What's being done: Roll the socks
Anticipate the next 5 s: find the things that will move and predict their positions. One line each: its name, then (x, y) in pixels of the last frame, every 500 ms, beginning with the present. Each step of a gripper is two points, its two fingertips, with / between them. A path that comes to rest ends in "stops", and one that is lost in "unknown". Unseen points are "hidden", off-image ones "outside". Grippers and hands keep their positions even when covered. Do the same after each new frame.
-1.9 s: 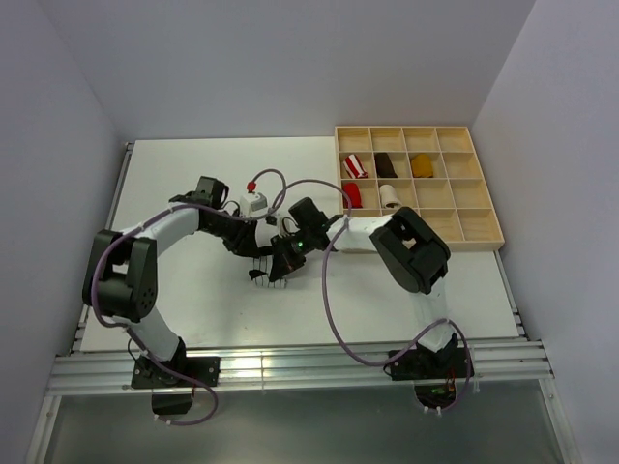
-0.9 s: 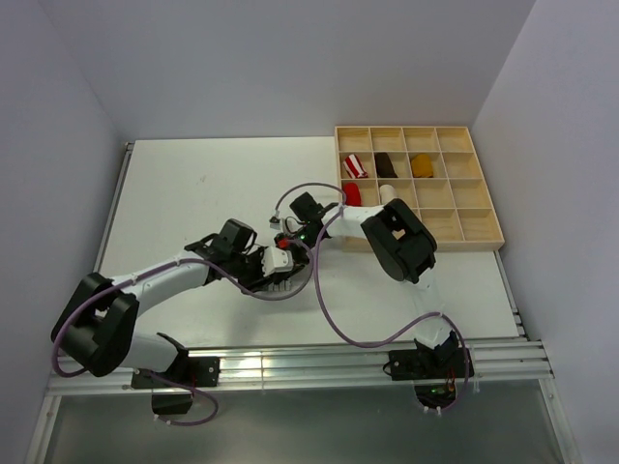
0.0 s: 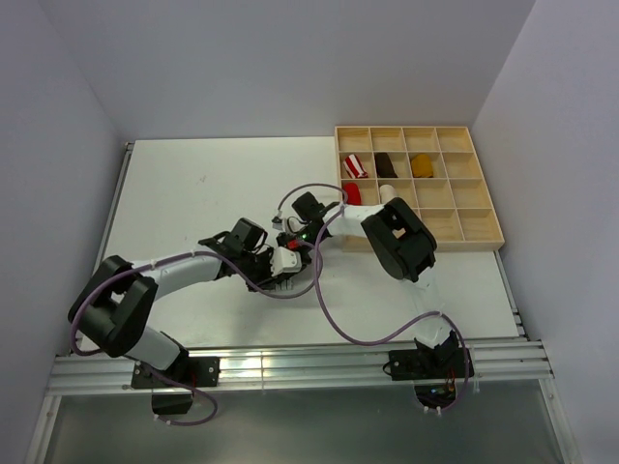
black and white striped socks: (277, 279) (277, 280) (276, 281) (265, 285) (260, 289) (256, 291) (255, 291) (254, 288) (254, 284) (255, 279) (256, 275)
robot's left gripper: (273, 281)/(274, 288) (276, 286)/(276, 288) (271, 288)/(271, 289) (262, 293)/(262, 294) (258, 297)/(258, 297) (257, 297)/(257, 297) (256, 297)/(256, 298) (254, 291)/(255, 292) (258, 259)/(259, 260) (227, 211)/(230, 213) (234, 237)/(239, 246)
robot's right gripper: (277, 282)/(277, 282) (279, 283)/(282, 284) (283, 277)/(288, 277) (294, 258)/(298, 256) (268, 298)/(274, 288) (262, 303)/(268, 289) (263, 304)/(268, 293) (261, 297)/(261, 297) (257, 291)/(257, 291) (261, 284)/(261, 284) (264, 282)/(264, 282)

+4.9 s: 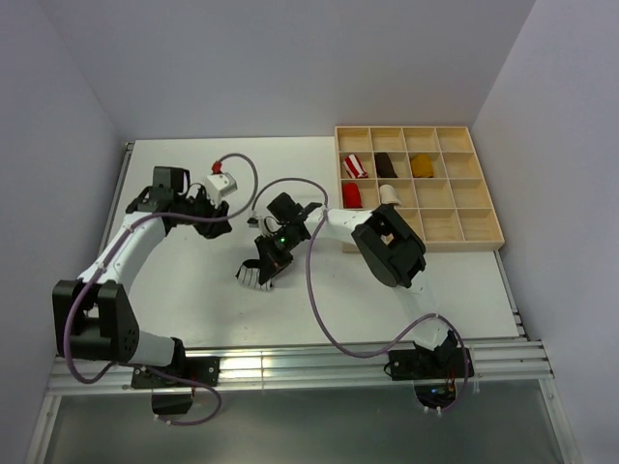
robot's left gripper: (226, 222)/(232, 229) (252, 264)/(255, 278) (256, 273)/(258, 284) (259, 276)/(259, 279) (261, 275)/(261, 276) (262, 273)/(263, 274) (260, 273)/(261, 273) (257, 281)/(258, 280) (255, 283)/(256, 283) (255, 283)/(256, 283) (254, 266)/(256, 266)
robot's right gripper: (263, 282)/(263, 282) (265, 282)/(265, 282) (265, 282)/(265, 282) (267, 282)/(267, 282) (269, 279)/(273, 278) (281, 273)/(288, 271) (284, 268)/(291, 263) (262, 287)/(269, 276) (255, 294)/(261, 281) (257, 289)/(260, 281) (257, 284)/(260, 278)

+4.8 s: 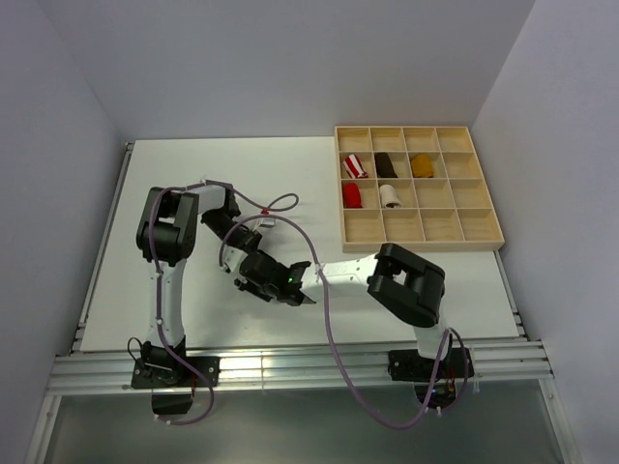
black and white striped socks: hidden (254, 276) (255, 276) (259, 273) (261, 273) (262, 272) (263, 271) (264, 271) stops
robot's left gripper: (255, 279)/(256, 279) (246, 248)/(248, 249) (213, 221)/(217, 223) (215, 228)/(220, 235) (246, 261)/(248, 271) (252, 263)/(254, 273) (257, 261)/(258, 270) (258, 263)/(260, 270) (257, 265)/(258, 267) stops
robot's right gripper: (257, 287)/(260, 281) (258, 283)/(260, 278) (260, 280)/(262, 276) (262, 278)/(264, 274) (262, 277)/(265, 274) (263, 276)/(266, 274) (265, 275)/(267, 273) (265, 275)/(268, 273) (264, 274)/(268, 272) (270, 268)/(277, 265) (287, 260)/(295, 256)

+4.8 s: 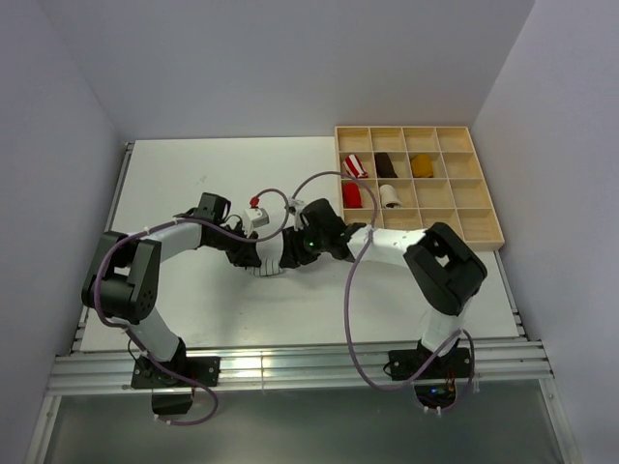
black and white striped socks: (266, 267) (266, 267) (262, 267) hidden hidden hidden hidden hidden (257, 251) stops
robot's left gripper: (259, 263)/(260, 264) (260, 263)/(260, 264) (260, 262)/(261, 263) (260, 262)/(261, 263) (260, 261)/(261, 262) (261, 256)/(262, 257) (261, 249)/(262, 249) (261, 247)/(261, 247) (260, 245)/(262, 245) (263, 234)/(265, 234) (242, 205)/(244, 205)
robot's right gripper: (281, 264)/(288, 261) (298, 260)/(307, 255) (268, 277)/(276, 265) (265, 280)/(272, 266) (262, 275)/(269, 261) (263, 265)/(269, 255) (262, 260)/(267, 251) (260, 260)/(266, 250) stops

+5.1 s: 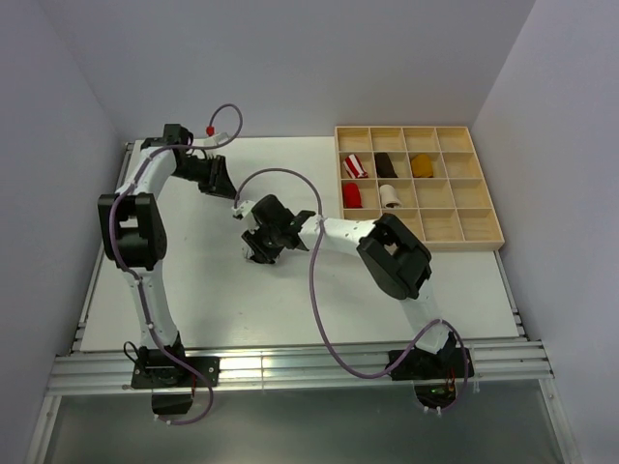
black and white striped socks: (259, 252) (274, 255) (280, 243) (319, 199) (416, 185) (442, 201) (449, 197) (435, 197) (430, 197) stops
robot's left gripper: (238, 198)/(240, 198) (224, 193)/(226, 192) (223, 190)/(225, 190) (222, 189)/(224, 189) (224, 185)/(226, 186) stops
robot's right gripper: (259, 259)/(264, 253) (272, 258)/(277, 254) (278, 245)/(283, 242) (311, 206)/(317, 204) (412, 186)/(419, 187) (443, 200)/(449, 203) (449, 193)/(455, 195) (437, 195)/(443, 196) (426, 200)/(432, 201) (426, 201)/(432, 202) (422, 199)/(432, 202)

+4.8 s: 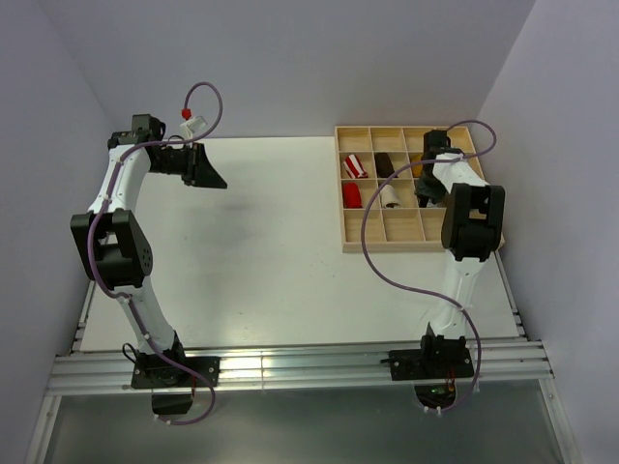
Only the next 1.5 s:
robot's right gripper: (423, 200)/(433, 203) (421, 199)/(434, 202) (418, 194)/(432, 198) (421, 183)/(436, 189)

